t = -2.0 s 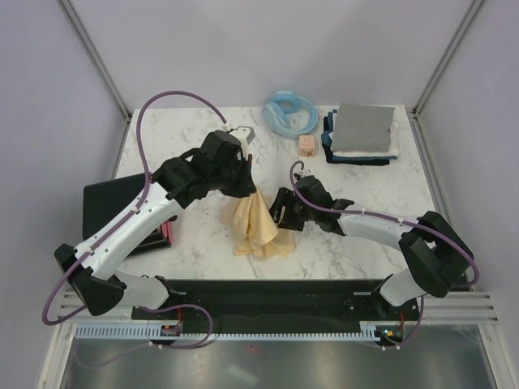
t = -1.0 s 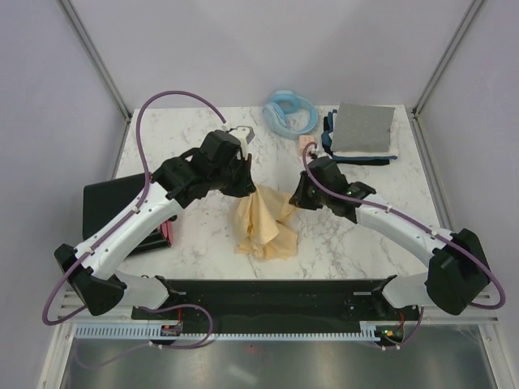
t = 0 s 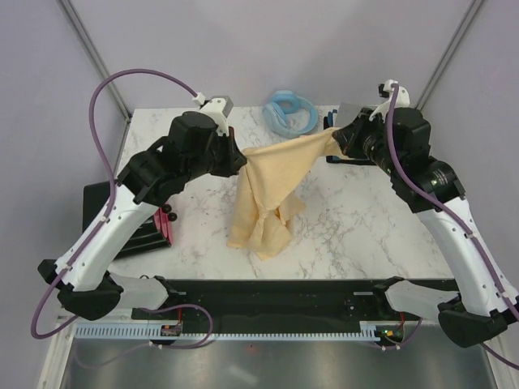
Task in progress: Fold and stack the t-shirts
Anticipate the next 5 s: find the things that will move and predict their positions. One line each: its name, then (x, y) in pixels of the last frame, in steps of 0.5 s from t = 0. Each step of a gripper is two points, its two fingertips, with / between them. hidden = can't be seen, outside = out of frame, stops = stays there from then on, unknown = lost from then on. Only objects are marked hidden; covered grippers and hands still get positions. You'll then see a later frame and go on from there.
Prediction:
pale yellow t-shirt: (272, 190) (283, 184) (297, 183) (296, 179) (302, 179) (322, 206) (321, 223) (321, 238) stops
robot's left gripper: (245, 159)/(245, 159) (238, 143)/(238, 143) (266, 167)/(266, 167) (254, 162)/(254, 162) (258, 154)/(258, 154) (299, 186)/(299, 186) (333, 248)/(333, 248) (283, 206)/(285, 207) (234, 224)/(239, 224) (235, 239)/(241, 239) (236, 244)/(243, 243)
robot's right gripper: (337, 132)/(337, 132) (361, 110)/(361, 110) (367, 113)/(367, 113) (372, 110)/(372, 110) (394, 112)/(394, 112) (390, 135)/(390, 135) (393, 167)/(400, 168) (356, 173)/(369, 174) (296, 204)/(307, 202) (280, 179)/(292, 177) (281, 178)/(293, 176)

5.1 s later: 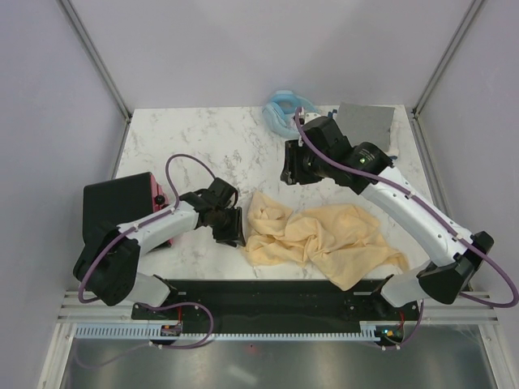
pale yellow t-shirt: (321, 238) (321, 238) (321, 238) (321, 238) (321, 238) (321, 238) (321, 238) (319, 236) (318, 228) (325, 217) (330, 226)
robot's left gripper: (237, 244)/(244, 243) (237, 249)/(243, 248) (238, 247)/(245, 247) (236, 254)/(247, 253) (240, 256)/(251, 254) (242, 255)/(252, 253) (246, 255)/(248, 255) (250, 232)/(250, 232) (272, 141)/(272, 141) (317, 132)/(317, 132) (309, 210)/(309, 210)
robot's right gripper: (282, 177)/(294, 175) (286, 178)/(297, 177) (286, 178)/(297, 177) (287, 179)/(298, 178) (290, 180)/(300, 179) (290, 180)/(301, 179) (291, 180)/(302, 180) (291, 180)/(302, 179) (301, 168)/(315, 167) (333, 150)/(351, 151) (353, 145)/(371, 147)

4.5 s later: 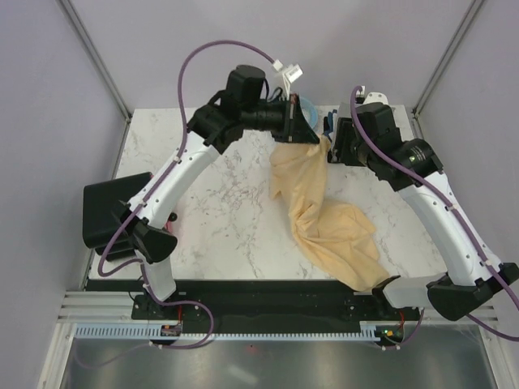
pale yellow t-shirt: (326, 216) (330, 227) (333, 232) stops
robot's left gripper: (319, 140)/(319, 140) (314, 206)/(314, 206) (376, 225)/(376, 225) (387, 257)/(388, 258) (318, 213)/(324, 214) (246, 193)/(254, 191) (232, 200)/(240, 198) (233, 203)/(240, 200) stops
robot's right gripper: (334, 150)/(352, 151) (354, 145)/(372, 147) (385, 150)/(405, 155) (377, 159)/(397, 163) (352, 160)/(374, 161) (305, 173)/(322, 169) (284, 185)/(301, 178) (287, 194)/(304, 185) (291, 202)/(307, 193) stops

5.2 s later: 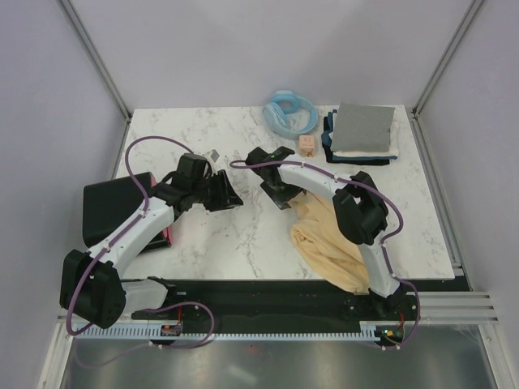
pale yellow t-shirt: (336, 233) (336, 233) (336, 233) (335, 233) (335, 232) (334, 230) (341, 226) (354, 219) (368, 212) (374, 210) (365, 216)
robot's left gripper: (234, 204)/(242, 202) (235, 206)/(242, 203) (236, 206)/(243, 204) (239, 207)/(246, 204) (241, 207)/(248, 205) (242, 205)/(248, 203) (244, 190)/(250, 188) (236, 179)/(243, 177) (248, 187)/(254, 186) (276, 217)/(283, 218) (293, 253)/(303, 257)
robot's right gripper: (291, 205)/(305, 193) (297, 203)/(309, 192) (306, 194)/(308, 191) (306, 189)/(307, 188) (305, 182)/(305, 182) (309, 168)/(309, 168) (312, 149)/(312, 149) (332, 113)/(332, 113) (403, 129)/(403, 129) (456, 129)/(456, 129) (424, 118)/(424, 118)

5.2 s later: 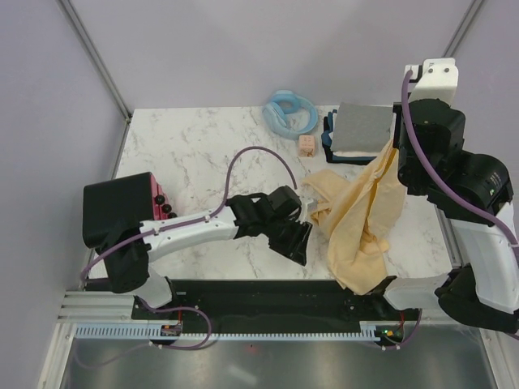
pale yellow t-shirt: (362, 218) (364, 213) (364, 213) (363, 214) (362, 217) (362, 218) (362, 219) (358, 218) (343, 216) (324, 214) (308, 211)
robot's left gripper: (295, 258)/(305, 263) (311, 259)/(321, 266) (316, 260)/(326, 267) (326, 259)/(335, 266) (330, 266)/(339, 272) (334, 269)/(343, 275) (342, 273)/(342, 274) (335, 269)/(335, 269) (258, 224)/(258, 224) (239, 197)/(239, 197) (238, 203)/(245, 204)
robot's right gripper: (416, 114)/(416, 114) (414, 116)/(414, 116) (410, 118)/(410, 118) (411, 125)/(411, 125) (407, 136)/(407, 136) (400, 142)/(400, 142) (399, 146)/(399, 146) (397, 151)/(397, 151) (388, 153)/(388, 153) (375, 152)/(375, 152) (367, 148)/(367, 148)

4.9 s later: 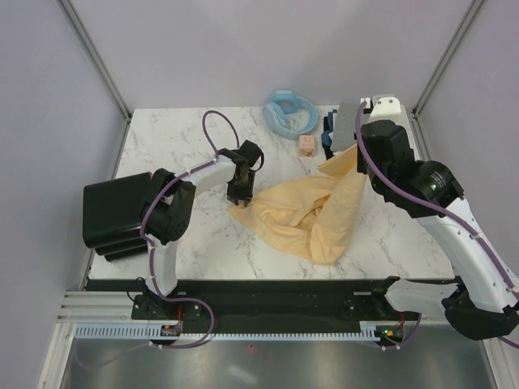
pale yellow t-shirt: (308, 211) (306, 211) (305, 210) (306, 211) (295, 189) (292, 154) (296, 152) (286, 179) (278, 198) (268, 195) (313, 184)
robot's left gripper: (238, 203)/(246, 204) (228, 203)/(236, 203) (230, 202)/(232, 202) (230, 207)/(230, 207) (215, 151)/(215, 151) (176, 101)/(176, 101) (137, 115)/(137, 115) (114, 136)/(114, 136) (161, 128)/(161, 128) (180, 145)/(180, 145) (133, 166)/(133, 166)
robot's right gripper: (368, 148)/(368, 148) (366, 148)/(366, 148) (367, 147)/(367, 147) (373, 147)/(373, 147) (389, 137)/(389, 137) (428, 94)/(428, 94) (458, 72)/(458, 72) (485, 85)/(485, 85) (399, 79)/(399, 79) (376, 106)/(376, 106) (495, 118)/(495, 118)

